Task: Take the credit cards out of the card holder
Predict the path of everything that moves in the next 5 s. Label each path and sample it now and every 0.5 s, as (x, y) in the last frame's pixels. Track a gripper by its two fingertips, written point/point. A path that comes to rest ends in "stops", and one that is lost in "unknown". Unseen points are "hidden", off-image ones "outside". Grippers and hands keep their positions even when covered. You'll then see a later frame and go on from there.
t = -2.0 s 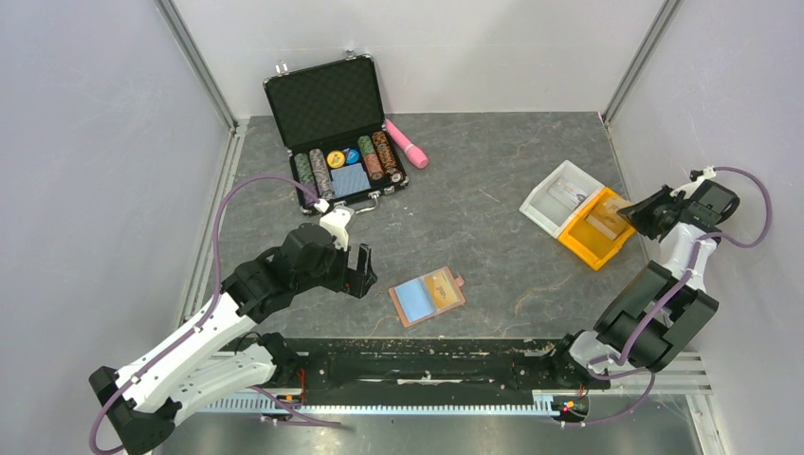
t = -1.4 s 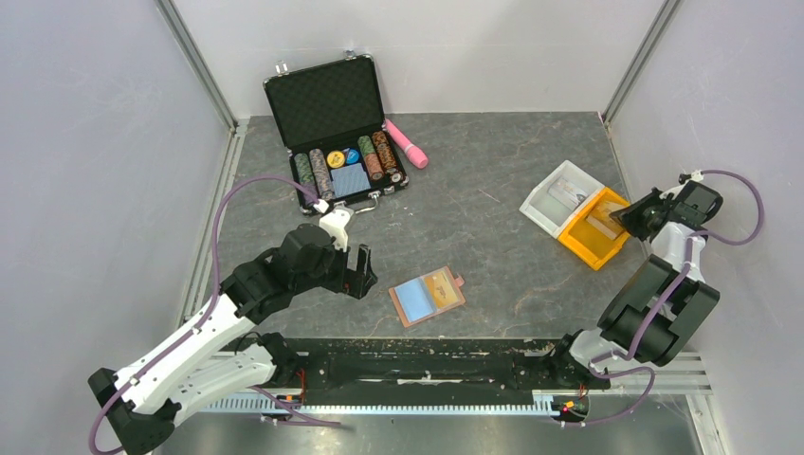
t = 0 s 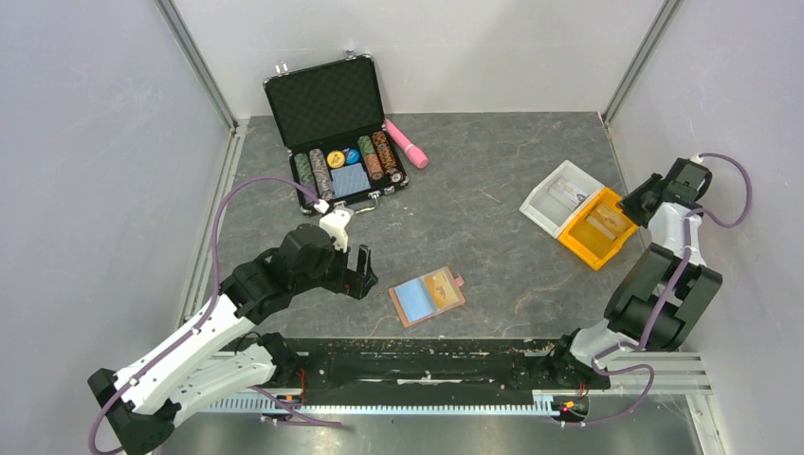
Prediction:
robot's left gripper: (344, 266)/(375, 278) (344, 267)/(376, 279) (362, 283)/(390, 292) (376, 305)/(401, 308) (382, 301)/(404, 302) (387, 302)/(404, 302) (403, 294)/(413, 294) (409, 290)/(419, 289) (409, 291)/(419, 290) (412, 290)/(422, 289) (416, 291)/(424, 291)
robot's right gripper: (620, 205)/(624, 209) (558, 187)/(564, 191) (473, 249)/(481, 248) (440, 290)/(452, 285) (446, 290)/(454, 286) (448, 289)/(451, 288) (447, 294)/(448, 293) stops

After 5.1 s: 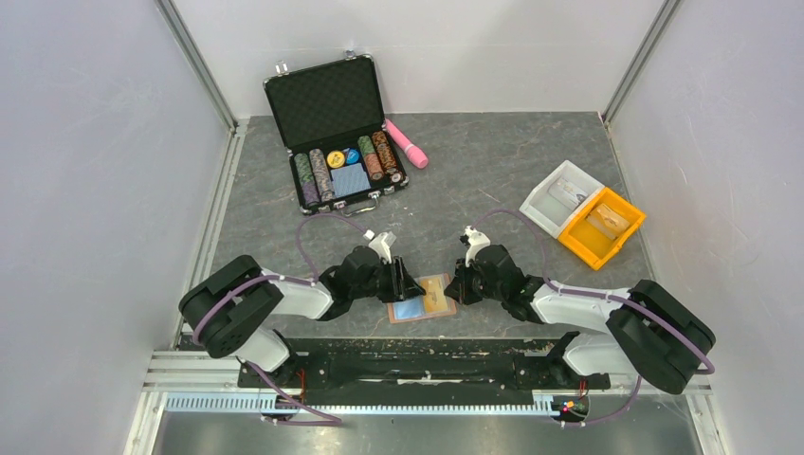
robot's left gripper: (416, 292)/(425, 291) (420, 292)/(427, 292) (424, 294)/(425, 294) (424, 294)/(424, 294) (420, 298)/(420, 298) (416, 299)/(416, 299) (410, 294)/(410, 294) stops

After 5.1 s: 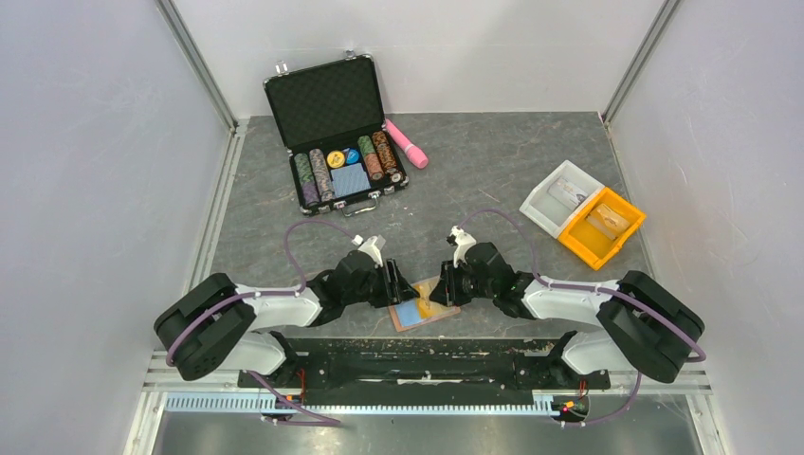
gold credit card: (427, 299) (427, 299) (427, 299) (427, 299) (426, 299) (424, 299) (410, 297) (406, 272) (411, 270) (413, 280) (414, 299)
robot's left gripper: (405, 296)/(418, 294) (408, 294)/(421, 292) (411, 294)/(422, 292) (415, 297)/(424, 295) (416, 299)/(419, 298) (415, 298)/(415, 298) (402, 295)/(402, 295) (397, 273)/(397, 273) (402, 269)/(402, 269) (386, 273)/(401, 271) (396, 285)/(410, 290)
robot's right gripper: (430, 297)/(434, 295) (434, 293)/(439, 292) (434, 298)/(437, 297) (434, 299)/(436, 299) (435, 299)/(436, 299) (437, 300)/(439, 299) (440, 293)/(443, 293) (421, 287)/(430, 282) (417, 283)/(418, 283) (420, 298)/(420, 298) (422, 312)/(422, 312)

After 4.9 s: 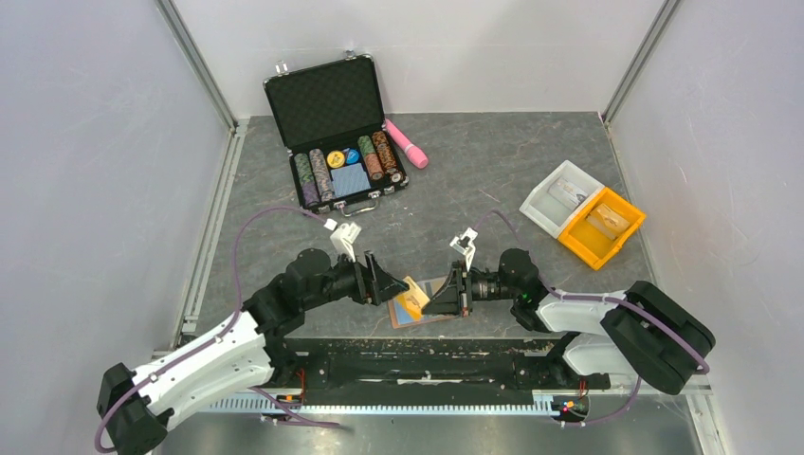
gold credit card: (413, 298) (416, 300) (422, 289) (426, 273) (431, 268) (463, 232) (501, 201) (581, 208) (603, 214) (606, 213) (613, 210)
robot's left gripper: (390, 281)/(408, 285) (408, 290)/(409, 290) (412, 280)/(412, 280) (413, 265)/(413, 265) (404, 272)/(417, 268) (392, 268)/(416, 269) (367, 264)/(397, 275) (360, 272)/(389, 284) stops
robot's right gripper: (422, 310)/(422, 310) (424, 314)/(424, 313) (432, 294)/(435, 286) (436, 284)/(436, 283) (436, 282)/(436, 282) (456, 259)/(456, 259) (512, 213)/(512, 213) (587, 208)/(587, 208) (609, 219)/(609, 219) (605, 214)/(605, 214) (608, 209)/(608, 209)

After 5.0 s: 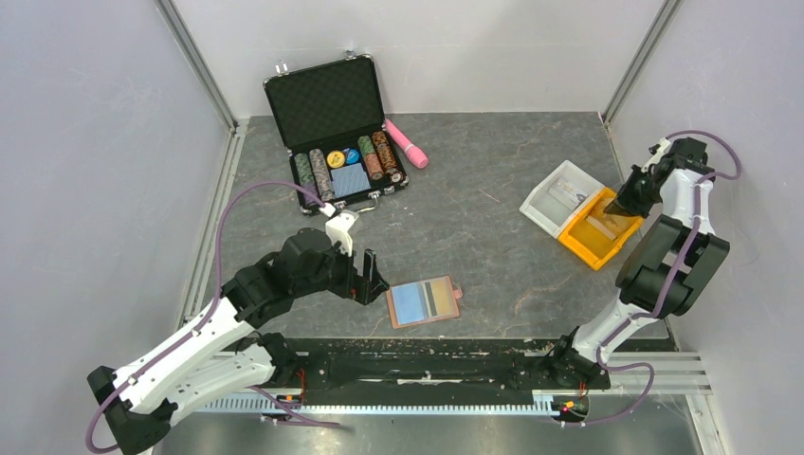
robot's right gripper: (607, 210)/(607, 210) (611, 207)/(611, 207) (614, 203)/(614, 203) (621, 202)/(621, 202) (621, 210)/(621, 210) (625, 215)/(625, 215) (625, 211)/(625, 211) (627, 216)/(627, 216) (629, 217)/(629, 217) (630, 215)/(631, 216) (609, 208)/(609, 209)

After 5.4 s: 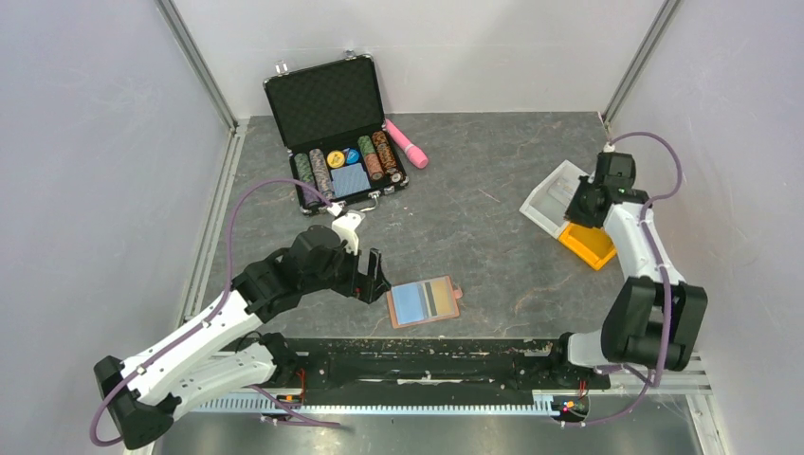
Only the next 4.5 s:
robot's left gripper: (359, 272)/(388, 285) (366, 292)/(394, 301) (381, 311)/(405, 312) (395, 309)/(401, 309) (396, 314)/(399, 314) stops
robot's right gripper: (568, 217)/(571, 218) (483, 260)/(489, 260) (438, 302)/(445, 299) (442, 296)/(451, 293) (444, 299)/(453, 296) (440, 300)/(449, 298) (430, 299)/(439, 296) (423, 298)/(427, 297) stops

